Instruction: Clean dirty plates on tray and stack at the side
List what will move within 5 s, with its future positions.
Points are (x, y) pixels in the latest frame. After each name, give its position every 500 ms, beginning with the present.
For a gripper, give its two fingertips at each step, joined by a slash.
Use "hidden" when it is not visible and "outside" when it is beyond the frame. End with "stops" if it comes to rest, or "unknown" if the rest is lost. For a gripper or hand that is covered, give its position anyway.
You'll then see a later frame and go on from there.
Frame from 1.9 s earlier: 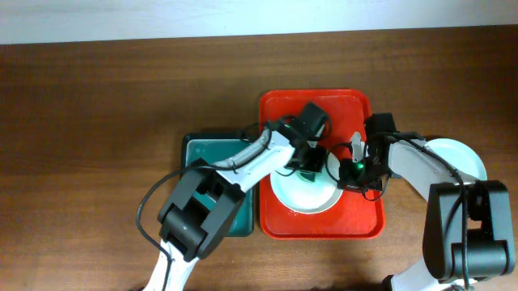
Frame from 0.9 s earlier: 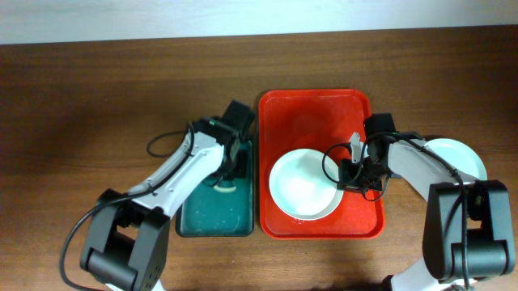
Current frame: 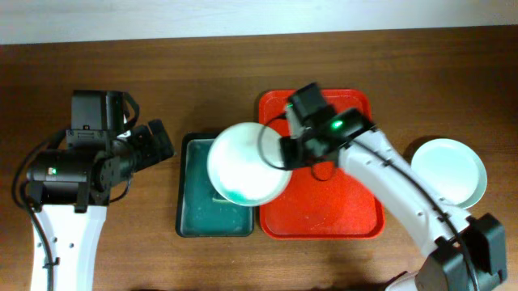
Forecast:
white plate: (249, 164) (219, 164) (217, 158) (220, 158) (221, 158) (220, 158) (220, 155) (236, 159) (377, 142) (447, 157) (448, 172)
robot's right gripper: (287, 158)/(288, 158) (255, 155)/(256, 155) (251, 156)/(251, 156) (252, 156)/(252, 156) (252, 156)/(252, 156) (253, 155)/(253, 155) (255, 152)/(255, 152) (271, 154)/(272, 154) (411, 130)/(411, 130) (480, 205)/(480, 206) (434, 157)/(447, 171)

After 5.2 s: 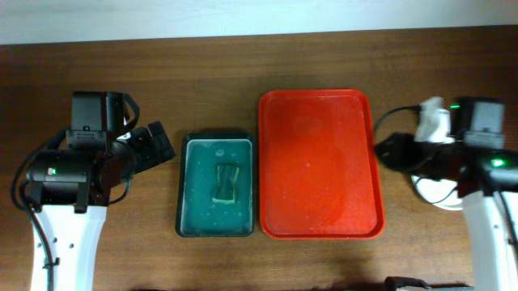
robot's left gripper: (119, 160)/(164, 141) (119, 160)/(164, 141) (119, 160)/(164, 141) (119, 160)/(164, 141) (119, 160)/(164, 141) (119, 160)/(164, 141) (119, 160)/(164, 141) (119, 160)/(164, 141) (119, 160)/(164, 141) (106, 157)/(153, 136) (116, 179)/(163, 173)
robot's right gripper: (375, 149)/(392, 154) (320, 173)/(358, 166) (320, 173)/(358, 166) (320, 173)/(358, 166) (320, 173)/(358, 166) (326, 170)/(366, 162) (369, 182)/(417, 174) (352, 179)/(393, 172) stops

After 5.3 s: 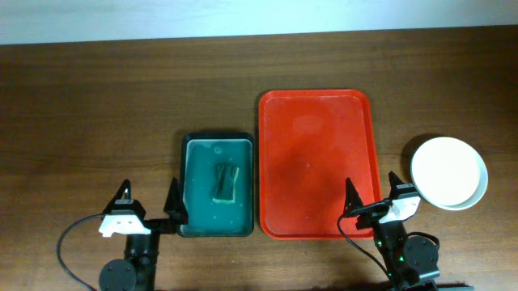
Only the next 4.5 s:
robot's left gripper: (129, 180)/(173, 178) (140, 186)/(181, 183) stops

